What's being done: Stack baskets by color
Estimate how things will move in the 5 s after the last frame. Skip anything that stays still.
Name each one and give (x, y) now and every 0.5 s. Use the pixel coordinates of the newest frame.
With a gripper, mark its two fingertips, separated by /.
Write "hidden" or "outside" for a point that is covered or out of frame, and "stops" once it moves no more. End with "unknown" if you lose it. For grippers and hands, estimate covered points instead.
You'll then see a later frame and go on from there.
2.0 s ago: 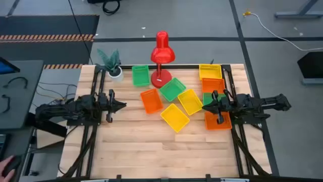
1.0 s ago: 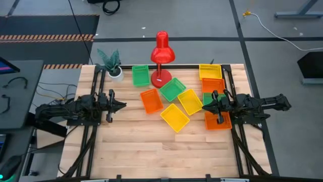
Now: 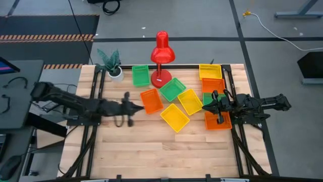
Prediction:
orange plastic basket: (151, 101) (151, 101) (151, 100) (136, 106) (123, 114) (118, 114) (114, 115) stops
robot's left gripper: (145, 108)/(145, 108) (158, 109)/(160, 114) (152, 108)/(153, 112) (131, 118)/(131, 118) (117, 128)/(117, 128) (113, 127)/(113, 128) (105, 123)/(107, 129) (148, 122)/(149, 126) (177, 121)/(178, 128) (162, 100)/(161, 106) (166, 97)/(165, 101)

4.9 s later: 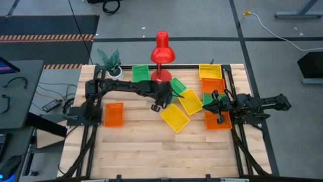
green plastic basket: (173, 89) (175, 88) (174, 88) (173, 88) (161, 90) (140, 103) (134, 113) stops
robot's left gripper: (167, 97)/(165, 102) (167, 95)/(166, 98) (168, 90)/(165, 95) (168, 95)/(166, 98) (162, 100)/(162, 100) (140, 114)/(140, 115) (137, 124)/(137, 125) (136, 125)/(137, 128) (140, 119)/(141, 125) (174, 121)/(175, 127) (184, 122)/(186, 128)

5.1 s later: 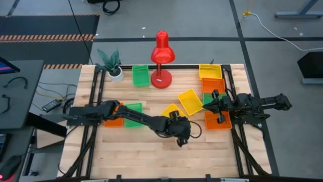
yellow plastic basket: (175, 118) (175, 116) (173, 114) (168, 112) (162, 114) (160, 120) (158, 119) (150, 114) (148, 112) stops
robot's left gripper: (184, 121)/(186, 129) (182, 121)/(185, 128) (181, 122)/(182, 124) (175, 123)/(175, 123) (162, 127)/(162, 127) (160, 130)/(160, 131) (158, 131)/(158, 132) (152, 126)/(152, 126) (151, 122)/(151, 125) (143, 119)/(144, 125) (141, 120)/(141, 125)

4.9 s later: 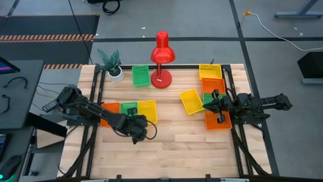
green plastic basket: (141, 76) (141, 76) (141, 76) (141, 76) (141, 76) (141, 76) (140, 76) (139, 78) (135, 88) (128, 110) (128, 112)
robot's left gripper: (141, 121)/(142, 125) (141, 120)/(142, 124) (155, 116)/(156, 120) (171, 115)/(172, 120) (157, 92)/(158, 94) (147, 85)/(148, 87) (144, 82)/(146, 87) (141, 84)/(141, 84) (139, 100)/(139, 100) (132, 122)/(132, 123) (130, 122)/(130, 124)
robot's right gripper: (203, 106)/(203, 106) (203, 106)/(203, 106) (203, 106)/(203, 106) (205, 106)/(204, 105) (204, 104)/(203, 104) (198, 108)/(198, 108) (197, 108)/(196, 108) (196, 111)/(196, 110) (196, 113)/(196, 112) stops

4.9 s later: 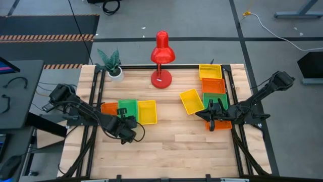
yellow plastic basket: (192, 102) (192, 102) (192, 102) (192, 102) (192, 102) (192, 102) (177, 105) (148, 108) stops
robot's left gripper: (130, 122)/(130, 124) (130, 117)/(131, 122) (144, 118)/(145, 121) (161, 121)/(162, 125) (161, 122)/(162, 125) (149, 127)/(150, 130) (137, 127)/(138, 130) (135, 126)/(137, 130) (134, 128)/(136, 132) stops
robot's right gripper: (195, 114)/(195, 113) (195, 114)/(195, 113) (194, 116)/(194, 115) (193, 122)/(193, 122) (191, 118)/(191, 114) (194, 116)/(193, 112) (176, 117)/(176, 117) (147, 120)/(147, 120) (146, 118)/(146, 118) (145, 122)/(145, 117) (177, 126)/(177, 121)

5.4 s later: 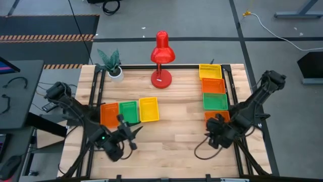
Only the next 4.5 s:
orange plastic basket: (218, 120) (217, 118) (212, 119) (198, 125) (184, 130) (174, 133) (171, 134) (171, 134) (171, 132) (158, 122)
robot's left gripper: (141, 122)/(143, 126) (146, 117)/(148, 121) (148, 119)/(149, 122) (148, 120)/(150, 124) (156, 131)/(156, 135) (162, 141)/(161, 145) (162, 141)/(160, 147) (165, 140)/(162, 146) (163, 142)/(162, 143) (156, 133)/(156, 133)
robot's right gripper: (206, 135)/(207, 131) (216, 135)/(216, 130) (212, 137)/(211, 133) (210, 130)/(210, 127) (183, 145)/(183, 144) (173, 148)/(172, 147) (176, 145)/(175, 141) (195, 150)/(194, 145) stops

